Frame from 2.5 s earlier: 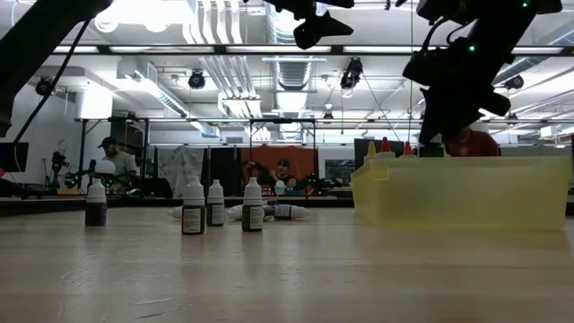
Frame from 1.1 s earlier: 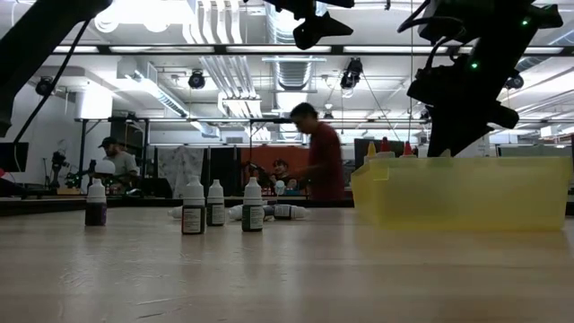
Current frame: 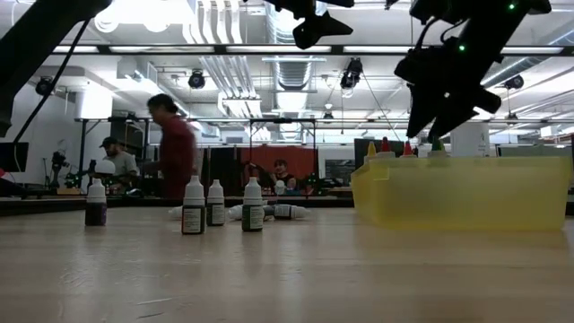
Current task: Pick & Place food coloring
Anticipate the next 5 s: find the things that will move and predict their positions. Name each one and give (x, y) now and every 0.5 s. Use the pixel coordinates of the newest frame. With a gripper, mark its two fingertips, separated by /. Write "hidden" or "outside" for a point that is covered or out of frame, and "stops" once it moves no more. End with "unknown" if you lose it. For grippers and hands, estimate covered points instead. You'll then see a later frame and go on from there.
robot's left gripper: (351, 27)/(354, 4) (332, 39)/(333, 17) (318, 0)/outside outside (299, 20)/(299, 20) (272, 21)/(272, 21) (261, 31)/(261, 31) (262, 25)/(262, 25) (246, 31)/(246, 31) (233, 27)/(233, 27) (230, 54)/(230, 54)
robot's right gripper: (410, 137)/(428, 141) (381, 85)/(393, 92) (357, 68)/(365, 82) (349, 63)/(358, 78) (342, 59)/(352, 75) (336, 48)/(343, 65) (332, 36)/(335, 42) (326, 50)/(326, 50) (286, 63)/(286, 63) (281, 70)/(281, 70) (294, 67)/(298, 75)

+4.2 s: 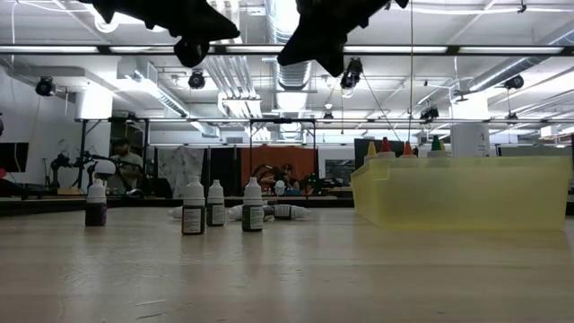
robot's left gripper: (238, 32)/(238, 32) (230, 43)/(230, 43) (229, 57)/(230, 53) (232, 78)/(235, 60) (243, 97)/(245, 84) (246, 139)/(247, 131) (250, 167)/(249, 162) (251, 187)/(250, 185) (252, 199)/(252, 198) (252, 200)/(253, 199) (246, 201)/(246, 201)
robot's right gripper: (280, 62)/(280, 62) (285, 71)/(286, 74) (302, 68)/(307, 78) (322, 23)/(326, 38) (357, 10)/(361, 24) (381, 26)/(384, 39) (401, 12)/(403, 25) outside/(427, 5) outside/(434, 0) stops

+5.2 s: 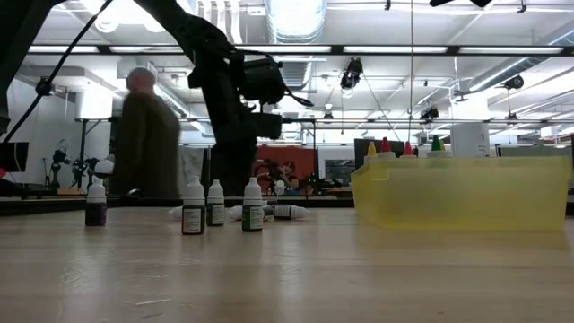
small dark food coloring bottle: (232, 196) (283, 130) (323, 81) (355, 79) (387, 99) (394, 134) (390, 162) (370, 179) (369, 179) (391, 149) (390, 128)
robot's left gripper: (249, 196)/(250, 196) (285, 135)/(286, 134) (323, 75)/(324, 72) (360, 63)/(361, 60) (389, 97)/(390, 95) (394, 134)/(395, 132) (391, 159)/(392, 158) (376, 181)/(377, 180) (377, 181)/(377, 181) (392, 154)/(393, 153) (392, 115)/(393, 113)
robot's right gripper: outside/(431, 5) outside/(434, 5) outside/(445, 6) outside/(446, 7) (455, 5)/(458, 16) (456, 5)/(459, 15) (456, 12)/(459, 22) stops

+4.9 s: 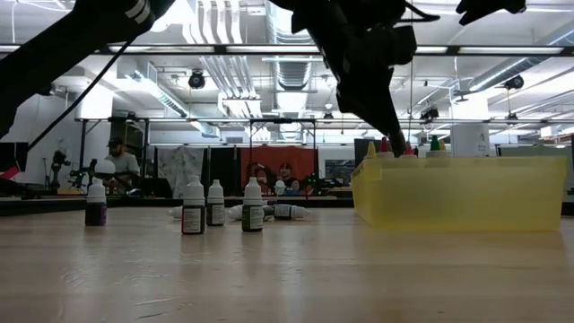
small dark food coloring bottle: (394, 138) (375, 85) (365, 76) (359, 20) hidden hidden hidden hidden hidden hidden (352, 0)
robot's left gripper: (393, 130)/(393, 128) (376, 72)/(377, 69) (363, 78)/(364, 76) (361, 22)/(362, 19) outside outside outside outside outside outside outside
robot's right gripper: (458, 14)/(461, 24) (452, 18)/(454, 28) (438, 23)/(439, 33) (423, 9)/(425, 21) outside (380, 0)/(381, 15) outside/(379, 15) outside/(374, 16) outside/(364, 20) outside/(362, 11) (382, 14)/(382, 32)

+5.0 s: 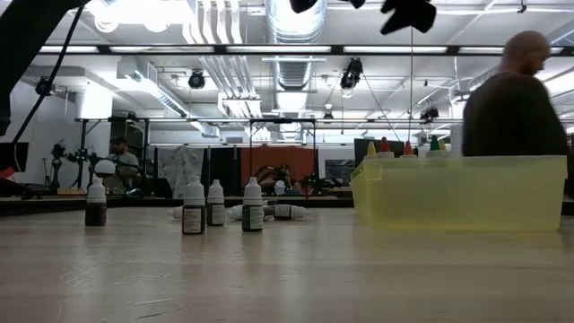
small dark food coloring bottle: (352, 0) (366, 28) (382, 75) (386, 113) (381, 128) (376, 145) (385, 146) (391, 159) (386, 174) (379, 180) (374, 182)
robot's left gripper: outside (367, 25)/(367, 21) (382, 77)/(383, 74) (390, 116)/(391, 114) (380, 130)/(380, 129) (374, 144)/(375, 143) (381, 137)/(381, 136) (397, 154)/(398, 154) (394, 165)/(395, 164) (385, 179)/(386, 179) (381, 181)/(382, 180)
robot's right gripper: (382, 14)/(382, 32) (411, 22)/(414, 34) (420, 17)/(425, 28) (423, 25)/(429, 35) (423, 25)/(429, 35) (423, 25)/(428, 35) (432, 14)/(437, 25) outside/(455, 8) (454, 4)/(458, 16) stops

